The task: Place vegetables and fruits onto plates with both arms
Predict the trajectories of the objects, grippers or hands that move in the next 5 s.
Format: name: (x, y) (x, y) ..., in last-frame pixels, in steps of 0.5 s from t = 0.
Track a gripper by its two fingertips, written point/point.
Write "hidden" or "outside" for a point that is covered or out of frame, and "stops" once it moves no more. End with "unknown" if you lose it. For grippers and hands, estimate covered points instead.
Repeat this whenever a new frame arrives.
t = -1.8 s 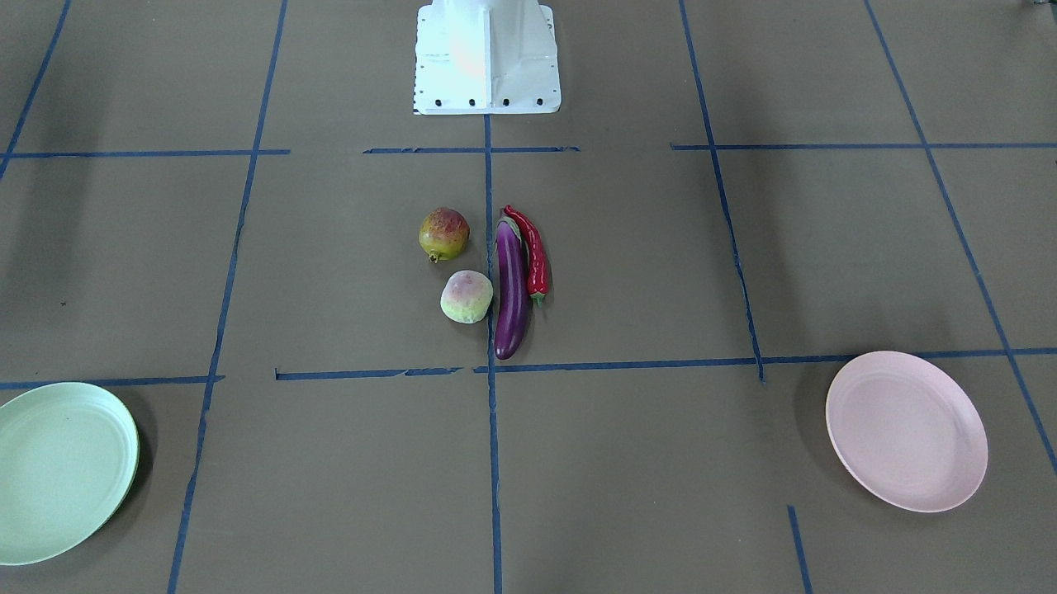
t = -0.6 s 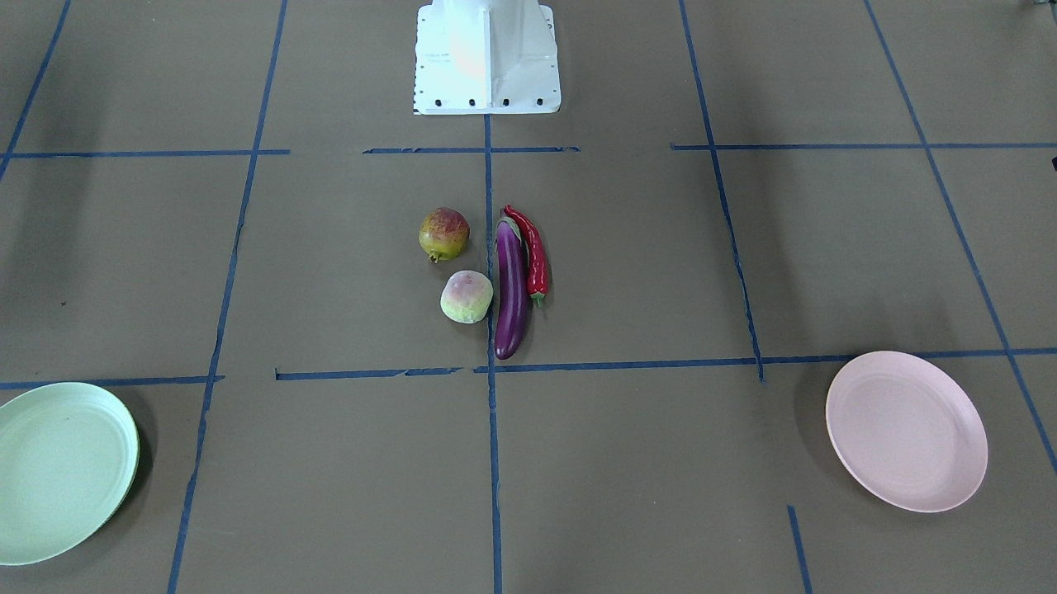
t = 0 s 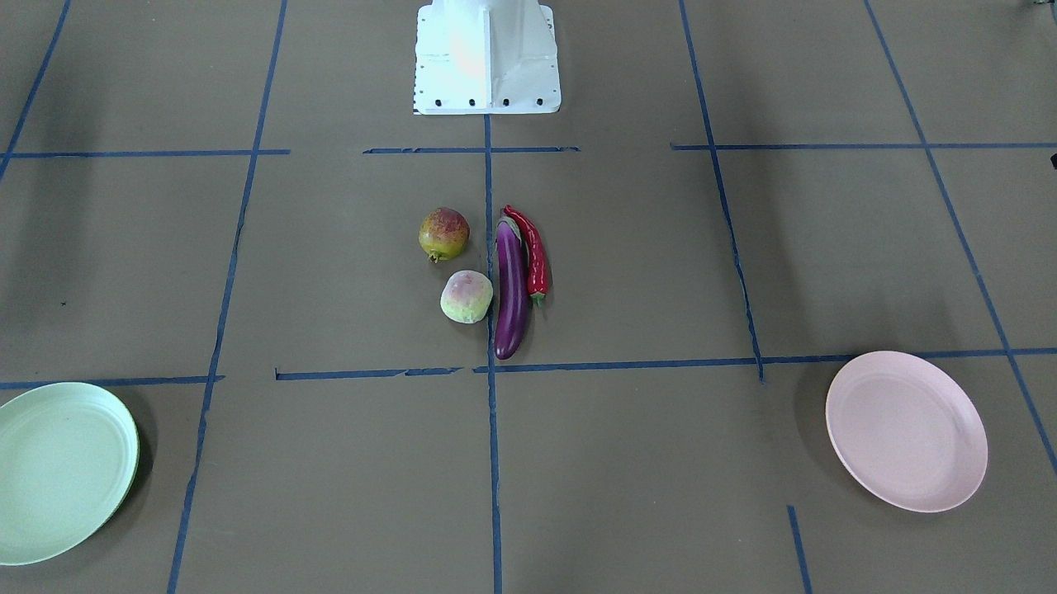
red-green pomegranate: (443, 234) (443, 234) (443, 234) (443, 234) (443, 234) (443, 234) (439, 236) (342, 274) (245, 311) (129, 397) (15, 490)
robot's left gripper: outside/(1054, 164) outside/(1053, 163) outside/(1053, 163) outside/(1053, 163) outside/(1052, 162) outside/(1052, 162) outside/(1037, 162) (988, 187)/(934, 180) (755, 213)/(699, 206) (619, 240)/(561, 234) (577, 241)/(521, 240)
robot's right gripper: outside (51, 208)/outside (282, 223)/(227, 224) (441, 197)/(385, 190) (465, 218)/(410, 207) (468, 241)/(414, 228) (464, 244)/(422, 234) (430, 223)/(386, 213) (295, 294)/(242, 285) (127, 443)/(68, 433) (54, 489)/outside

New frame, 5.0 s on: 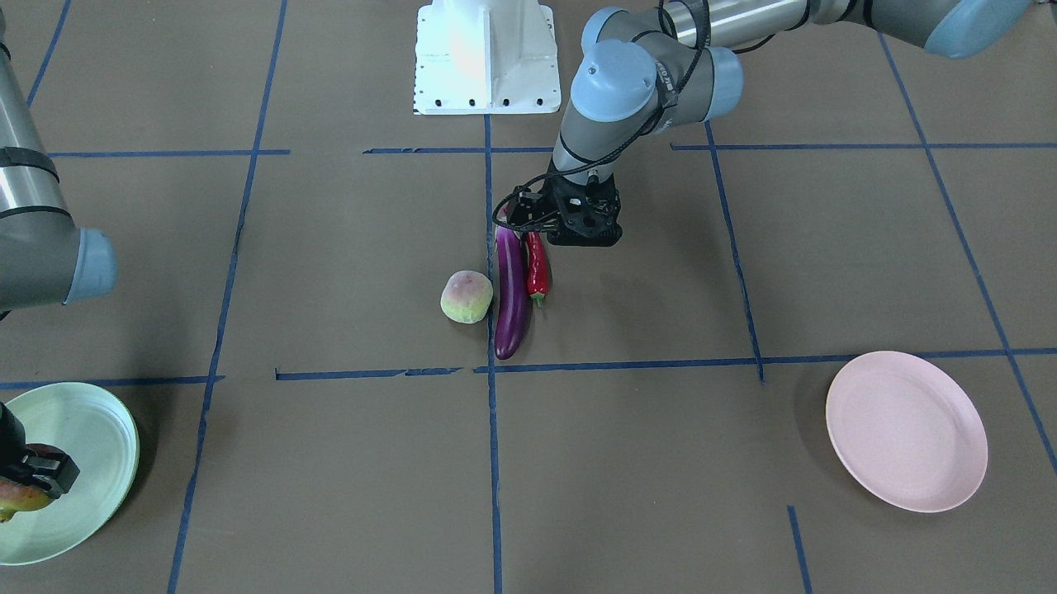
pale green-pink peach: (467, 297) (467, 297) (467, 297) (467, 297) (467, 297) (467, 297) (467, 297) (467, 297) (465, 296) (462, 295) (437, 302)
purple eggplant: (510, 289) (510, 289) (510, 289) (510, 289) (511, 289) (533, 303) (604, 333) (778, 399) (884, 441) (948, 469) (984, 487)
robot's left gripper: (579, 241)/(523, 240) (548, 251)/(493, 250) (533, 255)/(485, 255) (523, 255)/(485, 254) (524, 258)/(490, 259) (518, 262)/(497, 261) (589, 283)/(567, 285) (747, 342)/(729, 348) (897, 412)/(879, 420) (952, 439)/(935, 448) (961, 439)/(940, 448)
robot's right gripper: (57, 488)/outside (36, 492)/outside (40, 490)/outside (41, 489)/outside (40, 489)/outside (105, 448)/(33, 447) (329, 344)/(274, 334) (453, 297)/(404, 278) (487, 301)/(439, 277) (490, 304)/(443, 280) (484, 302)/(447, 283)

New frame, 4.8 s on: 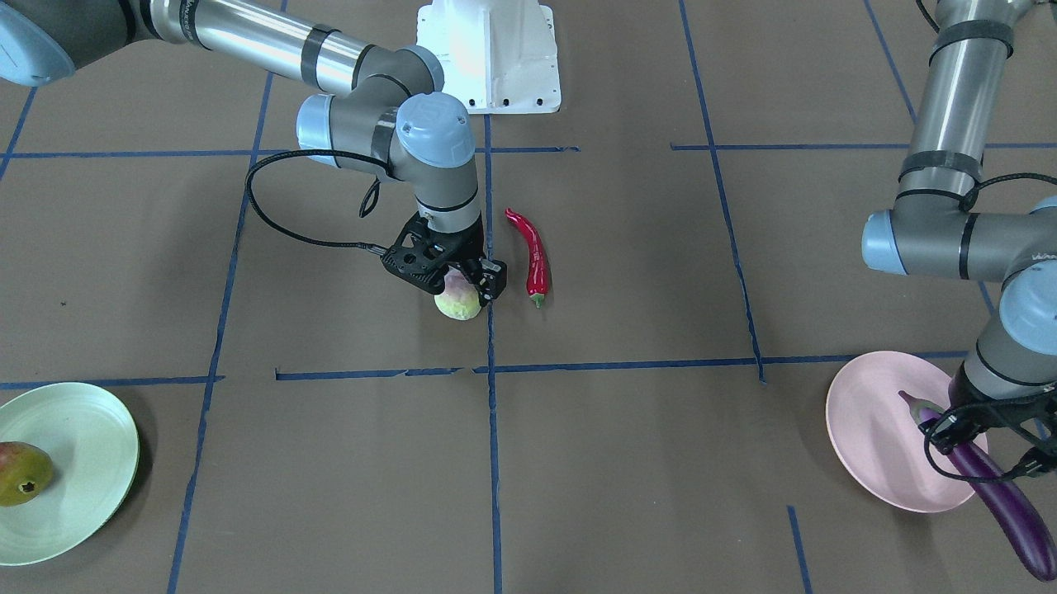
pale green-pink peach: (459, 294) (394, 318) (330, 343) (167, 417) (60, 467) (52, 479) (73, 487) (64, 505) stops
purple eggplant: (989, 487) (973, 488) (957, 490) (949, 490) stops
red chili pepper: (533, 256) (533, 256) (533, 256) (533, 256) (533, 256) (533, 256) (533, 256) (535, 258) (552, 273) (748, 358) (821, 392)
robot's left gripper: (961, 439)/(943, 447) (959, 435)/(917, 452) (922, 400)/(869, 419) (788, 359)/(739, 376) (660, 324)/(608, 338) (578, 286)/(525, 298) (564, 269)/(511, 275) (550, 267)/(515, 268) (563, 286)/(547, 287) (758, 361)/(742, 367) (945, 424)/(928, 430)
robot's right gripper: (484, 302)/(448, 283) (473, 308)/(436, 289) (380, 340)/(340, 320) (205, 418)/(155, 400) (82, 473)/(28, 457) (81, 473)/(28, 457) (95, 462)/(25, 444) (73, 435)/(9, 420) (76, 377)/(12, 363) (63, 308)/(2, 296) (66, 256)/(7, 248)

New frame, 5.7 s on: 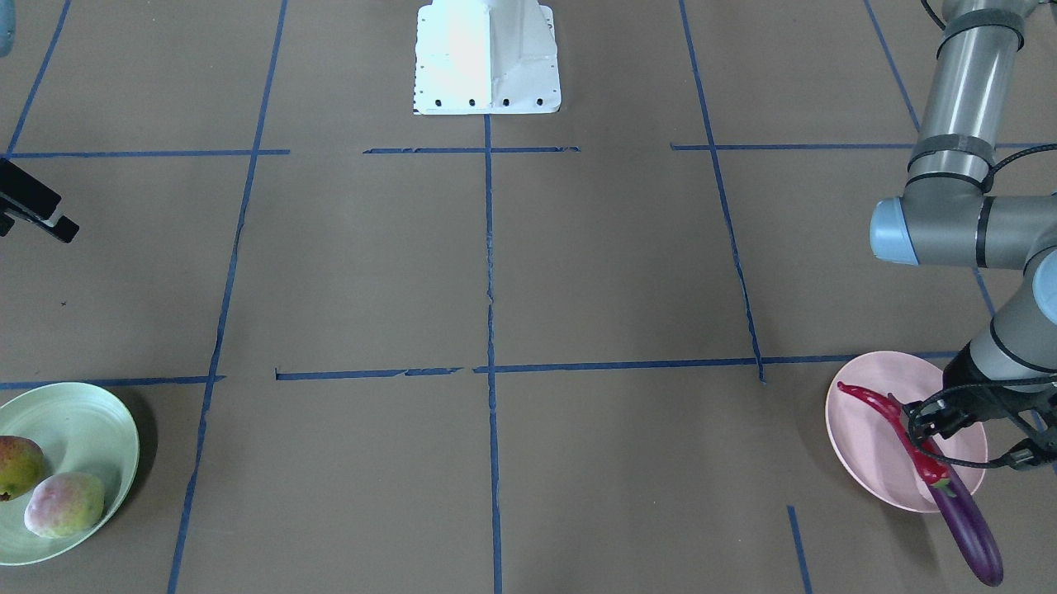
red chili pepper: (903, 432) (893, 438) (883, 444) stops
robot's left gripper: (939, 433)/(916, 439) (945, 407)/(886, 419) (972, 299)/(913, 300) outside/(992, 235) outside outside outside/(1051, 142) stops
robot's right gripper: (71, 235)/(12, 230) (90, 230)/(31, 224) (46, 199)/outside outside outside outside stops

